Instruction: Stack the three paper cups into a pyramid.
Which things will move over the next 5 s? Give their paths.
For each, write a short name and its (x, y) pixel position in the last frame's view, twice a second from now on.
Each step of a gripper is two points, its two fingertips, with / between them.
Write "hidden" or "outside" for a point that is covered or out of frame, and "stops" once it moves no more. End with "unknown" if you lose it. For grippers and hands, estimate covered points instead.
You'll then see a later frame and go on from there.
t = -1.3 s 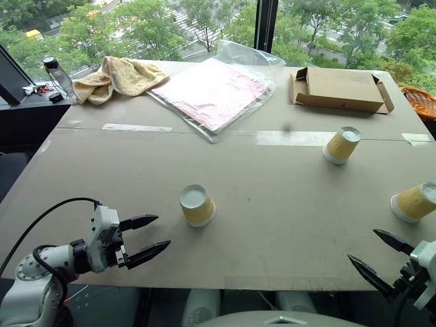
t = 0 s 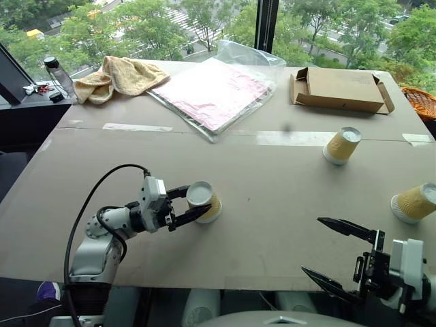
yellow paper cup: (204, 202) (231, 175) (241, 172) stops
yellow paper cup: (415, 203) (415, 203) (415, 203) (415, 203) (415, 203) (415, 203) (374, 185) (308, 173) (278, 174) (271, 176) (271, 177)
left gripper: (195, 186)/(212, 205) (224, 161)/(240, 177) (233, 157)/(249, 177) (230, 166)/(240, 193) (238, 184)/(240, 220) (243, 190)/(241, 230) (236, 180)/(240, 217) (204, 174)/(213, 204) (185, 178)/(194, 205) (183, 180)/(191, 208) (184, 178)/(191, 208)
right gripper: (317, 219)/(301, 267) (318, 214)/(298, 258) (331, 204)/(304, 241) (371, 188)/(339, 208) (418, 186)/(390, 193) (435, 185)/(415, 189) (393, 167)/(372, 175) (320, 152)/(301, 167) (286, 152)/(269, 170) (277, 155)/(263, 174) (289, 140)/(268, 164)

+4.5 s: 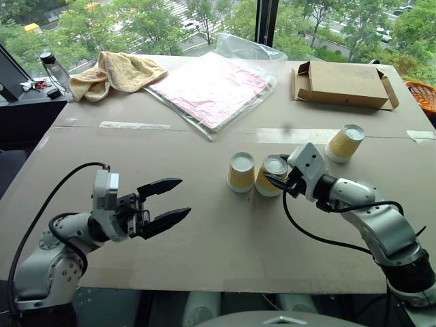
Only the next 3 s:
yellow paper cup: (342, 145) (342, 145) (342, 145) (343, 144) (325, 145) (295, 147) (266, 149)
left gripper: (183, 180)/(191, 208) (184, 178)/(191, 208) (191, 178)/(198, 211) (196, 179)/(202, 213) (189, 180)/(195, 214) (177, 182)/(183, 215) (165, 184)/(170, 215)
right gripper: (277, 155)/(263, 174) (289, 140)/(268, 164) (329, 128)/(308, 141) (351, 126)/(335, 133) (332, 127)/(317, 140) (301, 125)/(285, 148) (270, 124)/(252, 156)

